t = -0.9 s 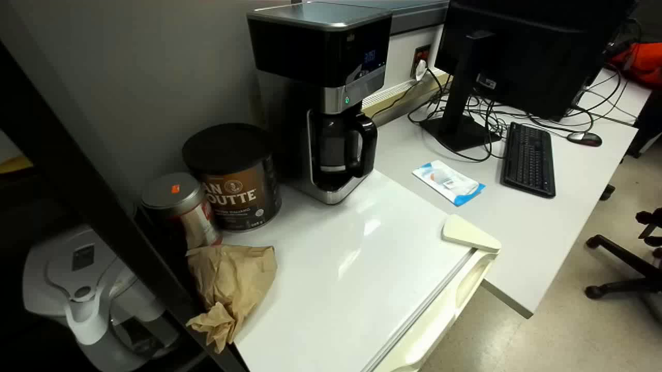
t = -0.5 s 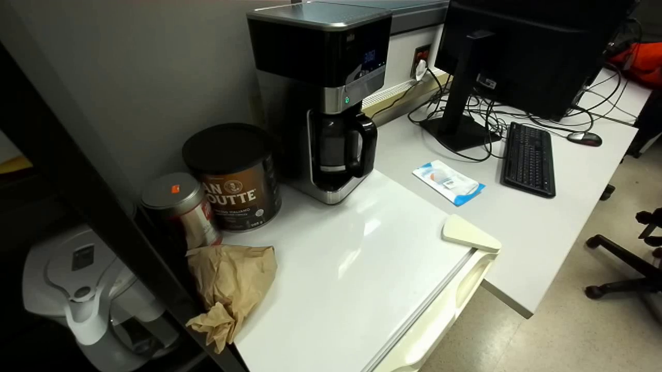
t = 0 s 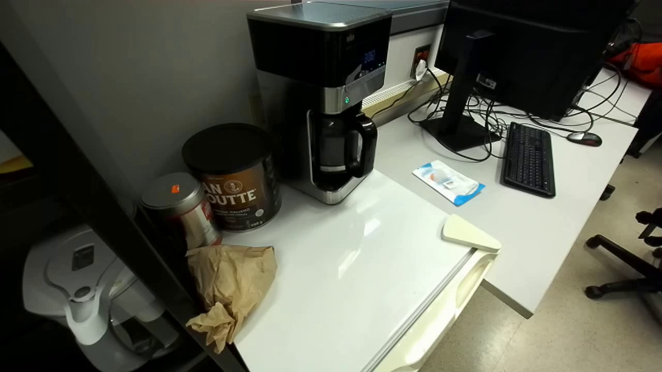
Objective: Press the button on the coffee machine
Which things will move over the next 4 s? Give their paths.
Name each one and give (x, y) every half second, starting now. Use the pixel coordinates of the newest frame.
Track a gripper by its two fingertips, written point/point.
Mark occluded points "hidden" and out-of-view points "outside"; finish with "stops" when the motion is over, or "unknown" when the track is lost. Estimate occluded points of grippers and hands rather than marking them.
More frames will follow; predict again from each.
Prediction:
gripper: outside outside/(650, 52) (543, 29)/(536, 39) (461, 45)/(461, 45) (418, 63)/(417, 63) (393, 69)/(393, 69) (389, 77)/(389, 77) (388, 81)/(388, 81) (404, 99)/(404, 99)

